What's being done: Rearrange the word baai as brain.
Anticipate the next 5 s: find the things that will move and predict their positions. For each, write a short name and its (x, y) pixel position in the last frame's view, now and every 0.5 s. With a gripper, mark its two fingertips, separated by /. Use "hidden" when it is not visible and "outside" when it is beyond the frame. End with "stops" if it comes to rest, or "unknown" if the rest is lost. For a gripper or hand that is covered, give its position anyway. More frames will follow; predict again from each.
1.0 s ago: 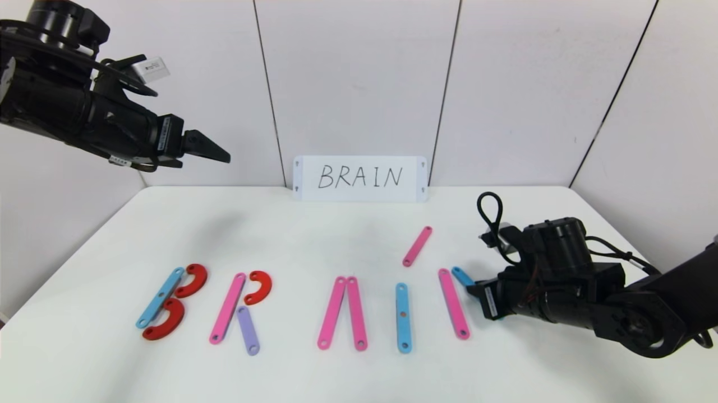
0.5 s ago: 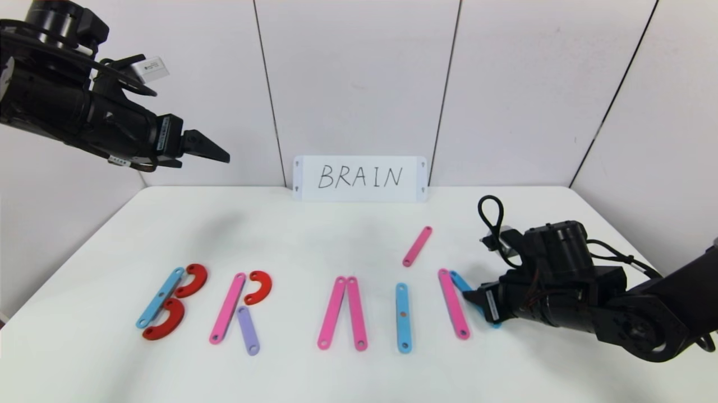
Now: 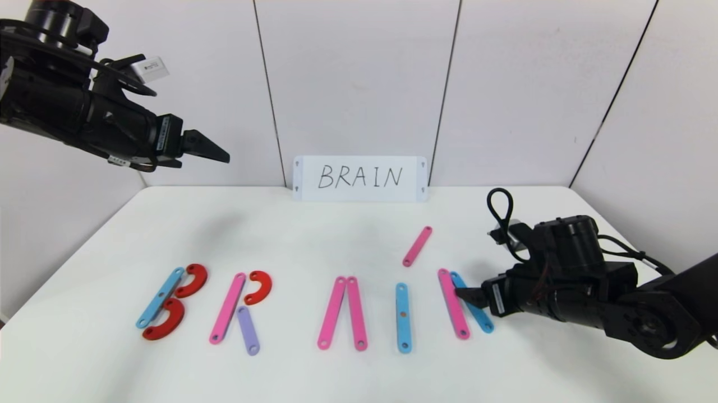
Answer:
pink plastic strip: (417, 246) (417, 246) (418, 247) (420, 247) (422, 248) (423, 249) (432, 240) (459, 238) (484, 270) (491, 287) (490, 292)
robot's right gripper: (463, 289)/(504, 277) (450, 260)/(493, 249) (422, 240)/(466, 237) (407, 241)/(449, 238) (416, 244)/(435, 242) (423, 244)/(428, 244) (427, 233)/(433, 233) (459, 228)/(465, 228) (482, 263)/(489, 264) (489, 279)/(496, 280) (487, 283)/(494, 284)

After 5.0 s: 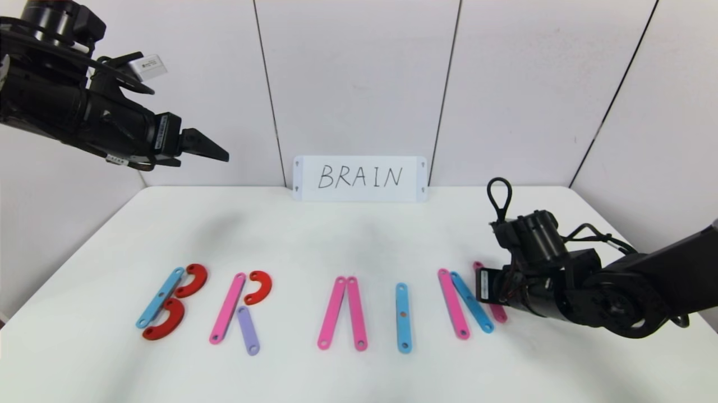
robot's left gripper: (177, 163)/(222, 157) (177, 163)/(222, 156) (176, 163)/(221, 156) (176, 163)/(221, 156) (175, 163)/(220, 157) (158, 176)/(206, 171) (69, 234)/(122, 246) outside/(6, 335) outside outside outside
robot's right gripper: (487, 283)/(494, 284) (482, 282)/(499, 284) (470, 275)/(518, 281) (466, 253)/(515, 254) (461, 228)/(504, 223) (512, 217)/(562, 212) (647, 267)/(704, 253) outside outside outside outside

